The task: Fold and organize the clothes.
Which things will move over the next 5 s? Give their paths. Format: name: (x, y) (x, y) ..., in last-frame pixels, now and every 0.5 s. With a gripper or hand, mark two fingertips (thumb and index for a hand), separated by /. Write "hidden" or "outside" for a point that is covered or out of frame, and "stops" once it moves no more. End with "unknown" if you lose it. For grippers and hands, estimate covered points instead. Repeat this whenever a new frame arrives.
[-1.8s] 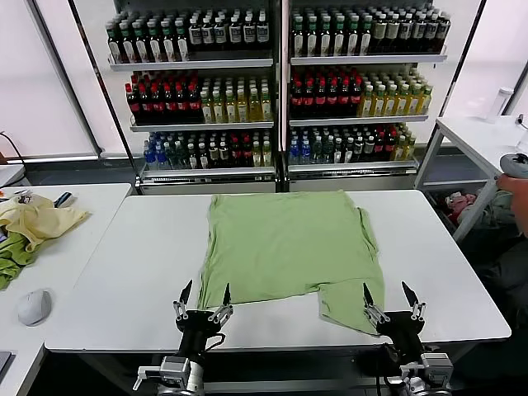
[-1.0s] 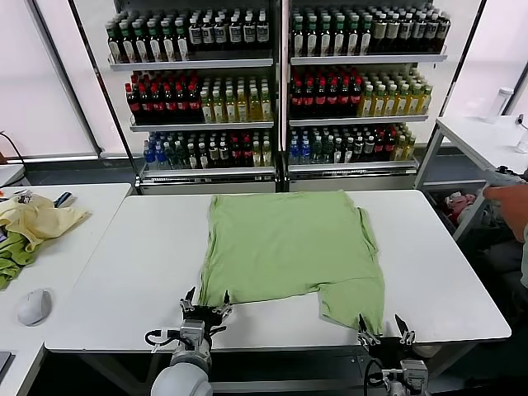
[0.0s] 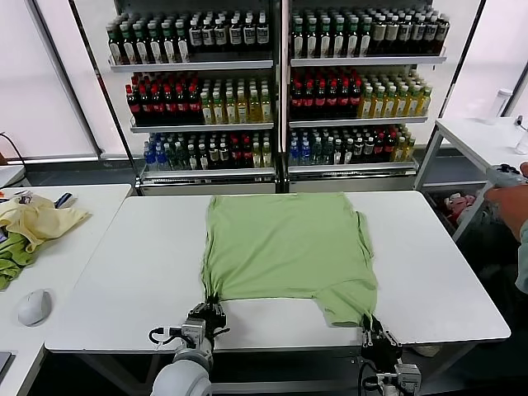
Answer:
green shirt: (290, 250) (290, 249) (288, 239) (286, 231) (284, 229) (284, 229) (285, 229) (285, 229) (284, 232) (285, 237) (290, 255)
grey handheld controller: (507, 177) (518, 150) (509, 148) (501, 146) (497, 146) (491, 148) (484, 153) (483, 155) (488, 158) (499, 162) hidden
hand on the left: (521, 166)/(485, 195) (526, 142)/(496, 170) (522, 138)/(485, 165) (516, 135)/(475, 160) (514, 134)/(471, 156) (509, 135)/(468, 157) (499, 139)/(463, 164) (495, 139)/(463, 170) (500, 142)/(468, 173) (512, 146)/(475, 179) outside
robot's left gripper: (213, 300)/(216, 300) (212, 283)/(214, 283) (215, 263)/(217, 263) (218, 251)/(220, 252) (215, 244)/(217, 245) (201, 240)/(220, 246) (190, 247)/(218, 255) (202, 250)/(218, 254) (211, 258)/(213, 258) (207, 264)/(209, 264) (203, 284)/(205, 285)
robot's right gripper: (372, 324)/(367, 324) (382, 296)/(379, 296) (384, 258)/(382, 258) (375, 233)/(372, 233) (363, 227)/(360, 228) (368, 229)/(351, 232) (382, 240)/(352, 242) (369, 251)/(350, 251) (358, 258)/(355, 258) (364, 267)/(361, 267) (377, 284)/(374, 284)

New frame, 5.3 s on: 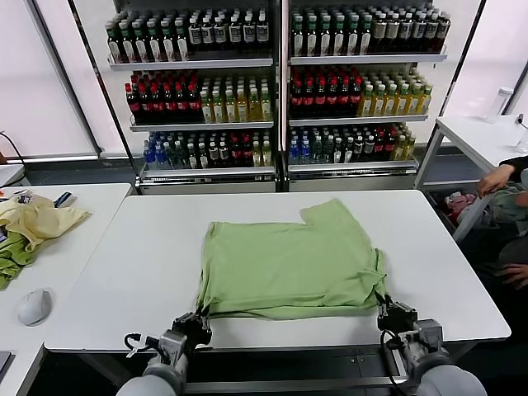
green shirt: (293, 267) (295, 278) stops
grey handheld controller: hidden (522, 162) (521, 161) (520, 160) (490, 128) (470, 131) (459, 144) (456, 153) (463, 156) (465, 151) (479, 137)
hand on the left: outside (526, 155)/(502, 177) (526, 154)/(500, 174) (526, 153)/(498, 171) (500, 111)/(469, 142) (478, 115)/(451, 144) (466, 126)/(444, 154) (462, 135)/(442, 164) (468, 139)/(449, 170) (470, 134)/(452, 165) (484, 121)/(462, 154)
robot's left gripper: (205, 306)/(208, 307) (209, 320)/(211, 321) (206, 303)/(208, 304) (204, 295)/(213, 299) (192, 264)/(220, 272) (199, 233)/(228, 237) (203, 226)/(230, 230) (198, 235)/(224, 238) (210, 244)/(226, 246) (220, 250)/(222, 250) (216, 245)/(217, 245)
robot's right gripper: (384, 296)/(380, 297) (393, 303)/(381, 306) (409, 299)/(376, 306) (410, 285)/(374, 292) (406, 253)/(371, 256) (383, 226)/(353, 229) (368, 214)/(340, 217) (356, 213)/(330, 215) (348, 220)/(328, 222) (339, 224)/(332, 225) (338, 215)/(337, 215)

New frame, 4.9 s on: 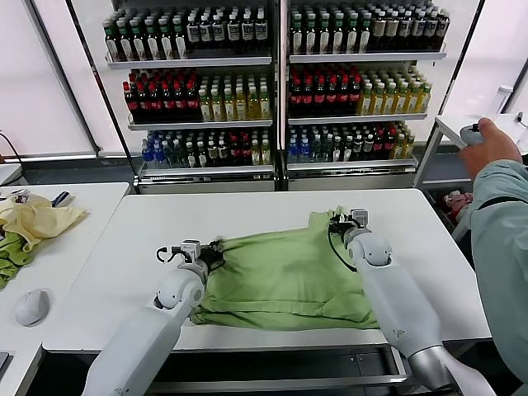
green shirt: (294, 279) (295, 276) (294, 283) (293, 290) (292, 294) (292, 294) (281, 292) (254, 289) (231, 284) (217, 278) (220, 278)
grey handheld controller: (475, 137) (492, 136) (498, 143) (504, 151) (500, 165) (487, 184) (471, 177) (443, 146) (469, 133) (505, 128) (521, 134)
hand on the left: (481, 121)/(460, 153) (498, 120)/(474, 155) (506, 128)/(478, 159) (514, 136)/(482, 163) (507, 151)/(480, 177) (487, 172)/(471, 199) (472, 163)/(453, 192) (448, 129)/(419, 162) (477, 117)/(444, 149) (513, 117)/(480, 146) (526, 125)/(501, 151)
robot's left gripper: (217, 246)/(219, 246) (210, 241)/(212, 241) (211, 257)/(213, 258) (212, 277)/(214, 278) (198, 272)/(219, 275) (191, 285)/(218, 285) (198, 294)/(207, 293) (174, 283)/(177, 283) (106, 243)/(109, 243) (154, 228)/(156, 228) (195, 236)/(197, 237)
robot's right gripper: (337, 217)/(336, 217) (344, 214)/(342, 214) (354, 237)/(352, 237) (357, 265)/(355, 265) (368, 272)/(348, 274) (376, 272)/(344, 275) (377, 269)/(345, 273) (376, 262)/(343, 266) (373, 256)/(341, 261) stops

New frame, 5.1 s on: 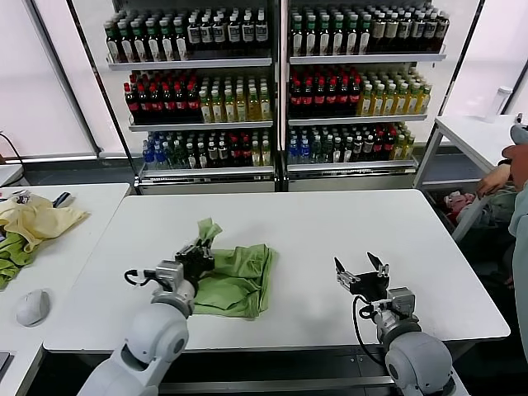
green shirt: (223, 278) (221, 281) (221, 281) (221, 281) (221, 281) (220, 281) (216, 279) (166, 264) (101, 239) (142, 250) (176, 257)
grey handheld controller: (522, 136) (526, 135) (474, 141) (459, 164) (456, 171) (454, 172) (458, 157) (447, 118) (474, 105) (501, 128) (514, 143)
hand on the left: (526, 127)/(503, 153) (526, 126)/(510, 152) (476, 128)/(456, 154) (459, 151)/(445, 176) (452, 157)/(442, 187) (438, 163)/(450, 185) (421, 155)/(481, 156) (419, 113)/(464, 123) (478, 84)/(452, 126) (507, 109)/(479, 145) (522, 126)/(492, 157)
robot's left gripper: (202, 238)/(205, 238) (232, 249)/(243, 252) (211, 250)/(241, 254) (172, 255)/(203, 255) (167, 270)/(195, 269) (177, 274)/(187, 273) (187, 272)/(189, 271) (146, 244)/(147, 243) (86, 205)/(87, 204) (157, 233)/(159, 233) (225, 244)/(227, 245)
robot's right gripper: (371, 256)/(338, 261) (370, 255)/(338, 260) (369, 254)/(337, 258) (370, 254)/(338, 259) (371, 254)/(339, 259) (372, 253)/(339, 258) (374, 252)/(341, 256) (372, 249)/(339, 253) stops

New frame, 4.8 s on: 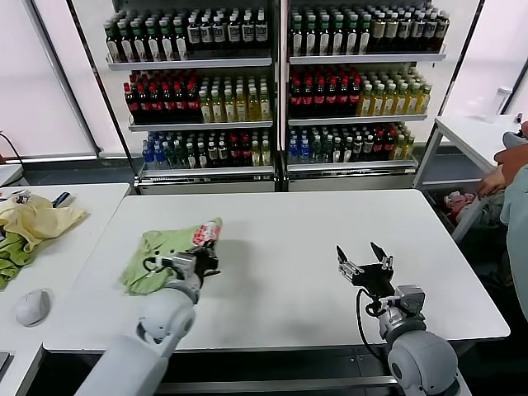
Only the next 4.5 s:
green shirt: (167, 257) (189, 259) (210, 261) (210, 261) (210, 261) (212, 259) (219, 255) (246, 245) (286, 236) (288, 238)
grey handheld controller: (517, 142) (510, 144) (503, 145) (499, 153) (500, 158) (502, 158) (504, 158) (509, 159) (513, 157) (519, 153)
hand on the left: (524, 125)/(495, 157) (518, 127)/(488, 157) (512, 130)/(480, 157) (510, 140)/(476, 162) (511, 146)/(477, 166) (512, 147)/(478, 167) (514, 147)/(480, 167) (521, 148)/(485, 168) (525, 146)/(490, 167) (526, 144)/(497, 164)
robot's left gripper: (202, 241)/(204, 242) (246, 242)/(253, 244) (235, 248)/(262, 254) (179, 255)/(213, 256) (156, 267)/(192, 266) (150, 274)/(186, 272) (148, 276)/(185, 274) (154, 276)/(190, 274) (162, 277)/(198, 276) (165, 277)/(201, 277)
robot's right gripper: (374, 247)/(340, 250) (372, 244)/(339, 248) (360, 242)/(328, 245) (313, 240)/(283, 241) (277, 248)/(248, 249) (268, 253)/(250, 254) (261, 248)/(259, 248) (282, 228)/(280, 228) (335, 217)/(327, 219) (368, 211)/(341, 216)

